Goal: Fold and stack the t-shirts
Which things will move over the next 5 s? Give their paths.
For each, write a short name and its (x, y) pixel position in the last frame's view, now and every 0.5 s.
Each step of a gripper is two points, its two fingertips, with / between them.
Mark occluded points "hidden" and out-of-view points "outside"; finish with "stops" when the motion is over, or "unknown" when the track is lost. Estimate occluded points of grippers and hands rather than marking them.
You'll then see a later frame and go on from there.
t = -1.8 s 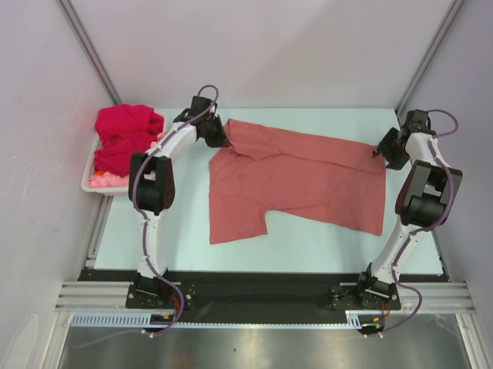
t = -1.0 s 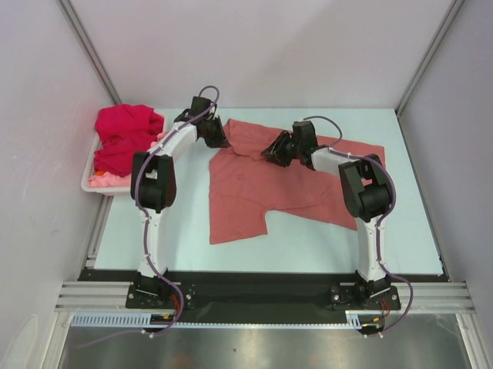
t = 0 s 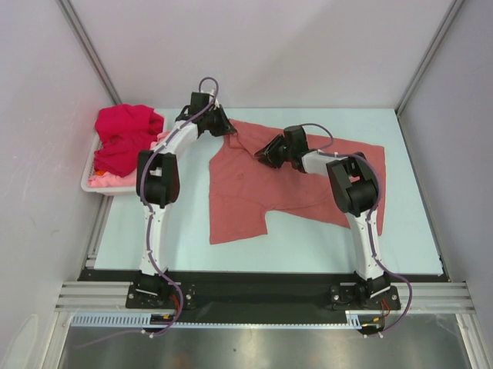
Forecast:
robot's left gripper: (235, 131)/(235, 131) (236, 130)/(236, 130) (234, 136)/(234, 136) (230, 145)/(231, 144) (219, 146)/(230, 142) (221, 155)/(232, 151) (226, 156)/(231, 154) (230, 158)/(230, 158) (222, 160)/(232, 156) (227, 158)/(234, 155) (233, 159)/(234, 158)
robot's right gripper: (256, 155)/(260, 160) (257, 155)/(257, 156) (262, 158)/(262, 158) (266, 155)/(266, 155) (279, 161)/(283, 166) (269, 162)/(273, 166) (269, 162)/(273, 165) (267, 164)/(267, 164) (272, 165)/(272, 165) stops

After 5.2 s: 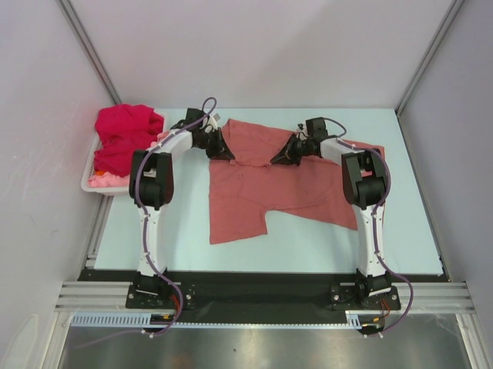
robot's left gripper: (234, 158)/(234, 158) (234, 161)/(234, 161) (220, 159)/(230, 155) (219, 126)/(233, 121) (224, 127)/(233, 122) (229, 130)/(231, 129) (223, 127)/(223, 127) (201, 126)/(210, 120) (200, 195)/(211, 191) (208, 223)/(214, 221) (213, 224)/(218, 223)
robot's right gripper: (272, 162)/(272, 162) (277, 160)/(277, 160) (284, 166)/(287, 168) (324, 143)/(329, 148) (349, 149)/(354, 156) (360, 147)/(366, 155) (359, 147)/(365, 156) (365, 173)/(376, 184) (342, 183)/(354, 193) (340, 190)/(352, 200) (348, 190)/(359, 201)

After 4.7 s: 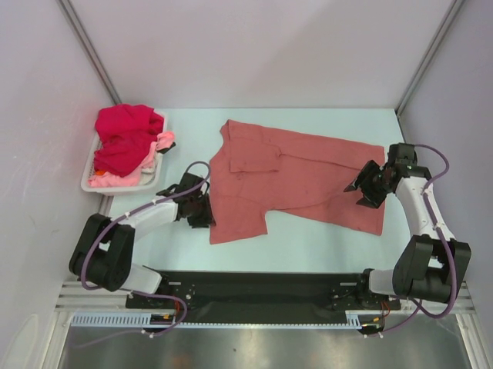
salmon red t-shirt: (293, 181) (293, 181) (296, 179) (297, 179) (297, 179) (297, 178) (300, 172) (299, 164) stops
robot's left gripper: (209, 225)/(215, 224) (215, 224)/(215, 224) (220, 213)/(220, 213) (227, 210)/(227, 210) (228, 208)/(228, 208) (227, 203)/(227, 203) (234, 171)/(234, 171) (239, 132)/(239, 132) (241, 120)/(241, 120) (236, 121)/(236, 121) (236, 126)/(236, 126)
robot's right gripper: (345, 190)/(357, 202) (347, 191)/(359, 202) (359, 224)/(365, 234) (374, 230)/(379, 240) (377, 230)/(379, 236) (378, 231)/(378, 233) (381, 211)/(381, 211) (385, 186)/(385, 186) (386, 174)/(386, 174) (383, 173)/(383, 173) (383, 171)/(383, 171)

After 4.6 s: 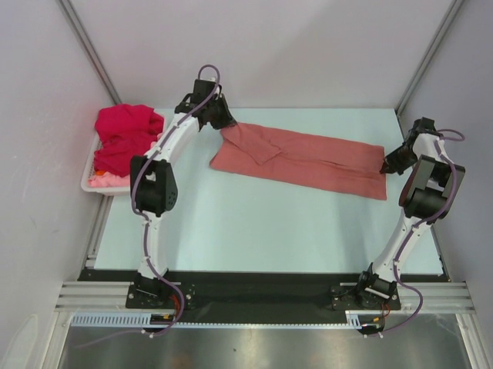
robot's left gripper: (236, 123)/(236, 123) (234, 125)/(237, 123) (229, 133)/(235, 131) (235, 156)/(238, 155) (230, 167)/(234, 166) stops
robot's right gripper: (382, 173)/(382, 173) (385, 169)/(387, 171) (381, 167)/(388, 174) (373, 180)/(377, 184) (376, 186)/(386, 195) (383, 170)/(387, 173) (380, 171)/(385, 175) (378, 171)/(384, 177) (381, 173)/(382, 174) (384, 165)/(384, 165) (386, 170)/(396, 178)

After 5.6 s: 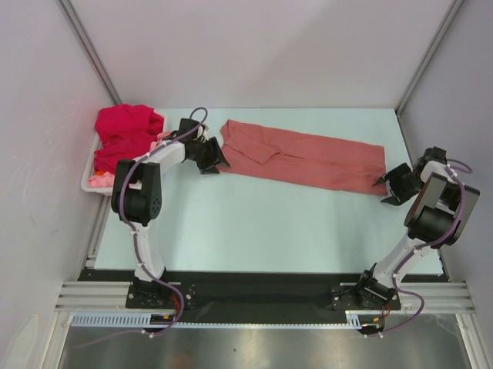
salmon red t-shirt: (300, 158) (301, 158) (301, 158) (301, 159) (300, 159) (291, 162) (276, 171) (267, 189) (264, 202) stops
robot's left gripper: (219, 172)/(229, 166) (216, 178)/(226, 171) (215, 176)/(225, 168) (215, 174)/(224, 168) (217, 163)/(217, 163) (210, 143)/(210, 143) (196, 138)/(207, 134) (186, 149)/(208, 144) (192, 156)/(214, 152) (202, 154)/(219, 147) (208, 149)/(218, 143)
robot's right gripper: (375, 186)/(383, 200) (374, 187)/(379, 197) (378, 193)/(379, 196) (379, 195)/(380, 196) (379, 198)/(379, 198) (353, 211)/(353, 211) (310, 235)/(310, 235) (258, 269)/(258, 269) (241, 232)/(253, 231) (287, 152)/(297, 158) (280, 140)/(287, 145)

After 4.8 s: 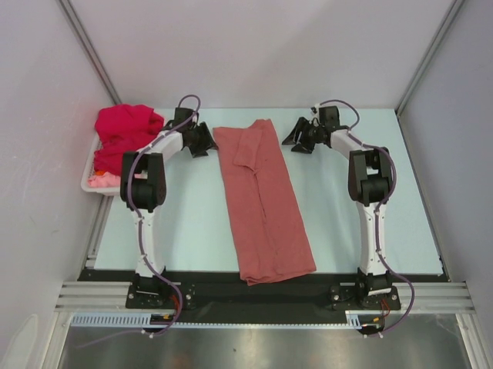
salmon red t-shirt: (264, 202) (264, 202) (263, 199) (260, 193) stops
robot's left gripper: (208, 154)/(218, 148) (215, 137)/(219, 133) (224, 126)/(224, 126) (226, 122)/(230, 116) (208, 125)/(220, 118) (215, 223)/(230, 220) (217, 259)/(229, 255) (222, 266)/(230, 263) (224, 265)/(231, 263) (224, 263)/(235, 259) (230, 265)/(230, 265)
robot's right gripper: (283, 144)/(291, 150) (275, 136)/(279, 140) (277, 135)/(277, 135) (283, 129)/(285, 132) (307, 148)/(316, 155) (292, 226)/(304, 233) (294, 249)/(306, 256) (293, 251)/(302, 257) (292, 252)/(300, 257) (292, 254)/(299, 259) (293, 257)/(297, 259)

